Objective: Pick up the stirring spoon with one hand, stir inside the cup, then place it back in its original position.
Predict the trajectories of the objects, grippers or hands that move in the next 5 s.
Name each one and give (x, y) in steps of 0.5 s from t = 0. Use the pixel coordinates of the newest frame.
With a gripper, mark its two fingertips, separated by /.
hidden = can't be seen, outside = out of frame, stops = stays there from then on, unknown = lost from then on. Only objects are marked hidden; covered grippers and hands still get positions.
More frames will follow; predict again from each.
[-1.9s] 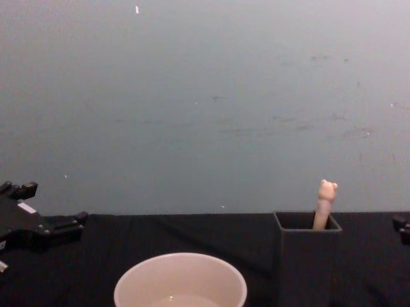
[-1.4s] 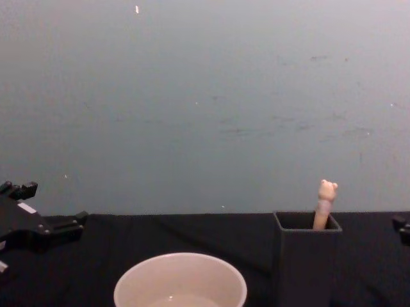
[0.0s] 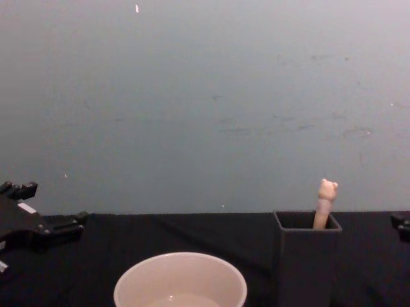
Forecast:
spoon with bear-shaped handle: (316, 239) (316, 239) (316, 239) (316, 239) (316, 239) (316, 239) (316, 239) (316, 239) (314, 217) (313, 194) (314, 157)
robot's right gripper: (399, 220)/outside (383, 205)/outside (352, 213)/(393, 203) (318, 211)/(360, 198) (304, 204)/(345, 192) (300, 204)/(341, 192) (302, 202)/(338, 192) (313, 199)/(329, 194) (316, 195)/(325, 193) (312, 165)/(321, 163) (326, 101)/(335, 100)

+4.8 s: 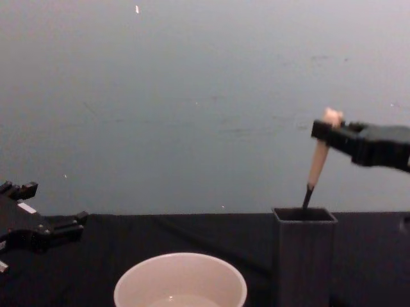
spoon with bear-shaped handle: (312, 181) (297, 144) (263, 132) (229, 181) (201, 227) (195, 242) (199, 244) (211, 249) (197, 258) (190, 254) (206, 248)
robot's right gripper: (320, 127)/(329, 125) (323, 83)/(333, 81) (273, 80)/(281, 78) (217, 126)/(225, 121) (198, 179)/(205, 171) (190, 197)/(198, 189) (189, 200)/(196, 191) (211, 196)/(219, 187) (198, 218)/(205, 208) (174, 208)/(182, 199) (204, 197)/(212, 189)

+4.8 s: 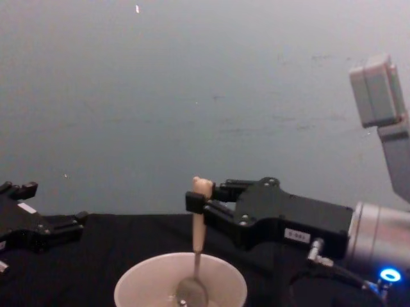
spoon with bear-shaped handle: (197, 246) (210, 254) (186, 263) (187, 250) (213, 248) (201, 250) (190, 252) (196, 249) (210, 259) (205, 267) (203, 252)
robot's right gripper: (193, 199)/(201, 191) (212, 207)/(219, 199) (175, 217)/(184, 208) (183, 200)/(192, 192) (211, 202)/(219, 194) (199, 225)/(207, 216) (167, 220)/(176, 211) (191, 201)/(199, 194) (214, 208)/(222, 200) (185, 230)/(193, 221) (164, 201)/(173, 193)

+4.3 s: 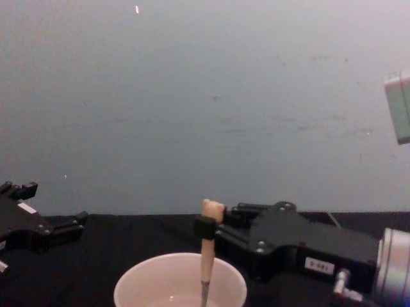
spoon with bear-shaped handle: (206, 272) (204, 258) (201, 243) (202, 224) (224, 179) (268, 106) (287, 130) (305, 154) (314, 186) (309, 228) (311, 239)
robot's right gripper: (202, 223)/(210, 215) (166, 216)/(175, 208) (176, 193)/(184, 186) (195, 185)/(204, 178) (214, 129)/(222, 123) (279, 52)/(287, 49) (327, 62)/(335, 58) (325, 98)/(332, 94) (314, 137)/(320, 133) (306, 183)/(313, 178) (307, 198)/(315, 194)

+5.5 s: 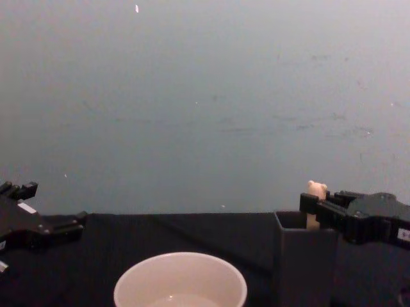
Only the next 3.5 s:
robot's right gripper: (307, 202)/(315, 198) (298, 204)/(319, 194) (292, 207)/(327, 190) (315, 115)/(356, 105) (355, 168)/(403, 157) (345, 215)/(391, 202) (345, 213)/(391, 200) (345, 212)/(392, 199)

